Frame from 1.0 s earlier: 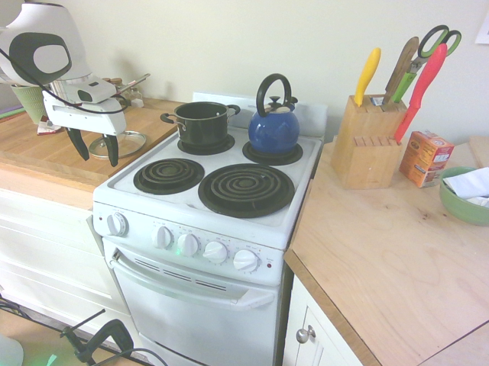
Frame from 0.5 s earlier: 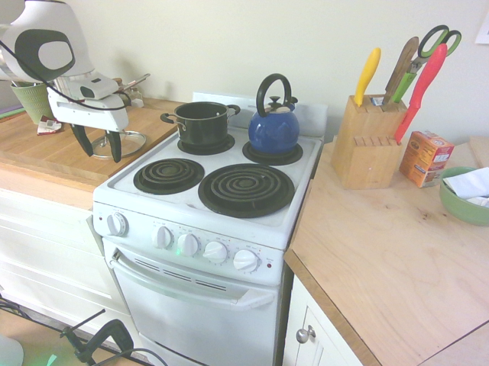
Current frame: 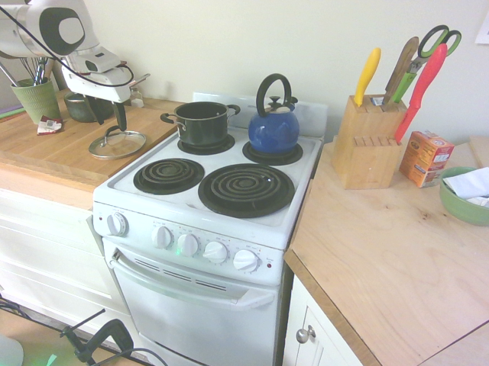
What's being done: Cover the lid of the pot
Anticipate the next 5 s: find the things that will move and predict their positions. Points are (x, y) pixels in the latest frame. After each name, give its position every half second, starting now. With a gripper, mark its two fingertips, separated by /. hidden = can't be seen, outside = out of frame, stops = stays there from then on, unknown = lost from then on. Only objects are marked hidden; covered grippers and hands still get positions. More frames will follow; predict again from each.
glass pot lid: (118, 144) (118, 144) (118, 144) (118, 144) (118, 144) (125, 126) (157, 103) (191, 96) (197, 101) (197, 108) (197, 109)
gripper: (125, 129)/(105, 124) (133, 139)/(115, 133) (130, 137)/(117, 132) (126, 135)/(120, 133) (124, 134)/(124, 134) (124, 116)/(124, 116) (158, 88)/(158, 88) (193, 85)/(193, 85) (200, 86)/(200, 86) (205, 99)/(205, 99) (204, 100)/(204, 100)

